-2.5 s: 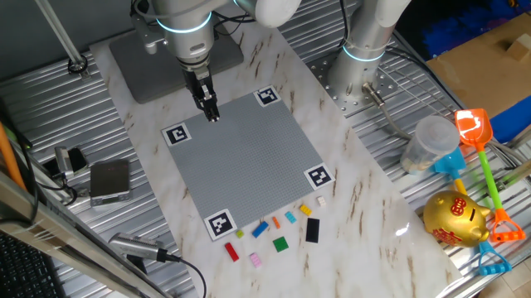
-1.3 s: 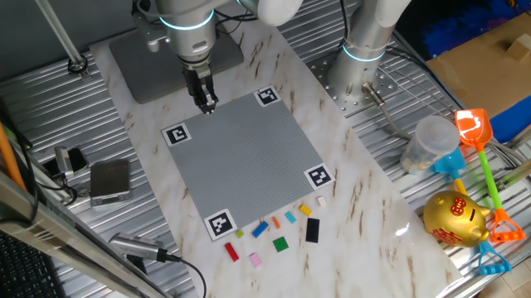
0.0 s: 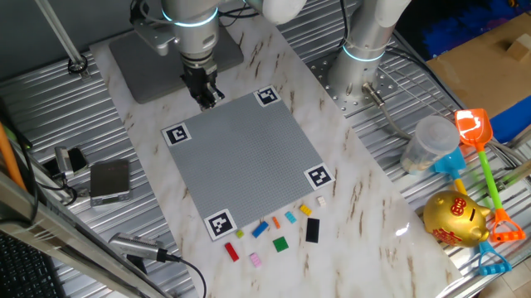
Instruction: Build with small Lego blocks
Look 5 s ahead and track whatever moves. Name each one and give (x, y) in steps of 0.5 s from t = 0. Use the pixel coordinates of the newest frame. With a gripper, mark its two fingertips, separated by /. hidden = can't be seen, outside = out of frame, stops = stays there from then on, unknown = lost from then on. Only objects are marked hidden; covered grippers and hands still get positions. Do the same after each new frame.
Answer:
gripper: (205, 110)/(205, 110) (205, 110)/(205, 110) (205, 110)/(205, 110) (205, 110)/(205, 110) (205, 110)/(205, 110) (205, 110)/(205, 110) (205, 110)/(205, 110) (211, 118)/(211, 118) (218, 144)/(218, 144) (227, 162)/(227, 162) (228, 161)/(228, 161)

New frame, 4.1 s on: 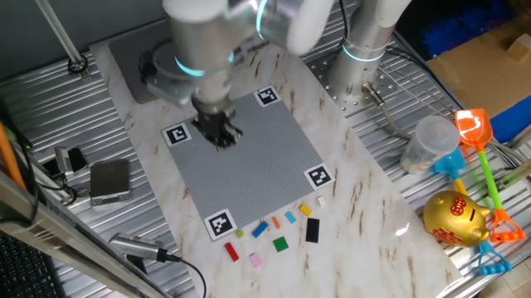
gripper: (220, 149)/(220, 149) (227, 162)/(227, 162) (228, 161)/(228, 161) (228, 161)/(228, 161) (228, 161)/(228, 161) (236, 172)/(236, 172) (245, 194)/(245, 194) (254, 211)/(254, 211) stops

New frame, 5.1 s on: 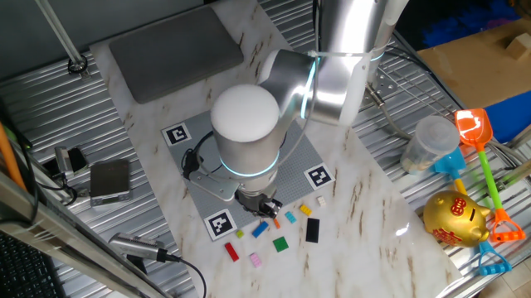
gripper: (257, 213)/(257, 213) (262, 218)/(262, 218) (263, 221)/(263, 221) (264, 225)/(264, 225) (264, 225)/(264, 225) (264, 223)/(264, 223) (264, 224)/(264, 224) (264, 224)/(264, 224) (264, 224)/(264, 224) (275, 227)/(275, 227) (292, 237)/(292, 237)

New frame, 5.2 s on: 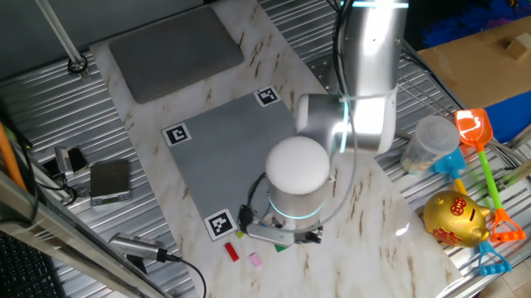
gripper: (297, 240)/(297, 240) (304, 245)/(304, 245) (303, 245)/(303, 245) (303, 245)/(303, 245) (303, 245)/(303, 245) (303, 245)/(303, 245) (303, 245)/(303, 245) (303, 245)/(303, 245) (306, 242)/(306, 242) (316, 232)/(316, 232) (319, 230)/(319, 230)

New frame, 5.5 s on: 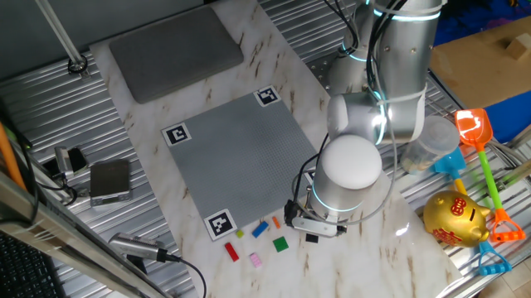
gripper: (322, 232)/(314, 230) (330, 231)/(303, 226) (331, 232)/(302, 227) (330, 232)/(302, 227) (330, 232)/(301, 227) (329, 233)/(301, 227) (329, 233)/(302, 228) (326, 232)/(305, 228) (323, 232)/(307, 228) stops

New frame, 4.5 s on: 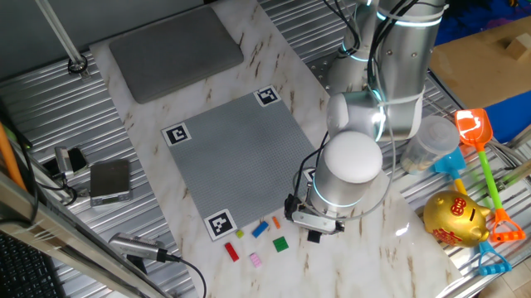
black Lego plate: (315, 230) (313, 229) (308, 223) (298, 211) (285, 198) (284, 201) (284, 199) (271, 186) (256, 170) (248, 160) (246, 158)
gripper: (320, 231)/(310, 229) (320, 230)/(310, 228) (313, 222)/(303, 220) (301, 206)/(290, 205) (289, 198)/(279, 198) (290, 200)/(279, 200) (290, 201)/(279, 199) (275, 183)/(264, 181) (259, 170)/(250, 171) (250, 158)/(241, 161) (250, 157)/(241, 159)

